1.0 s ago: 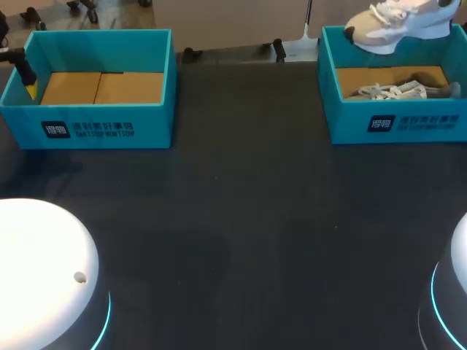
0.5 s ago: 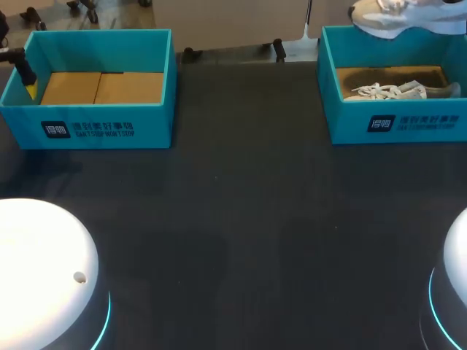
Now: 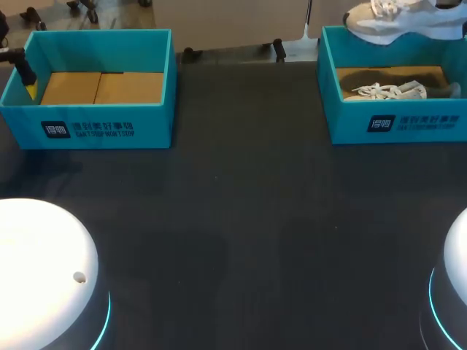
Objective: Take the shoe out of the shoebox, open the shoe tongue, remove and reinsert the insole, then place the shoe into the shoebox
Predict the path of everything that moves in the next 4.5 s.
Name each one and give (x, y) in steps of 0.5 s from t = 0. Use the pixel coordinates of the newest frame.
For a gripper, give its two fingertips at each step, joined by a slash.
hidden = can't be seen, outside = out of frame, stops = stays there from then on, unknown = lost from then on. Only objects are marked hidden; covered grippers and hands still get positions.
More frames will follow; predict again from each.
white sneaker: (408, 14) (404, 33) (400, 44) (399, 49) (399, 53) (398, 59) (396, 66) (394, 69) stops
robot's right gripper: outside (465, 29)/outside (456, 40)/(461, 39) (458, 44)/(463, 43) (454, 47)/(459, 46) (452, 57)/(457, 56) (448, 64)/(453, 63) (444, 70)/(448, 70) (439, 71)/(453, 69) (435, 51)/outside

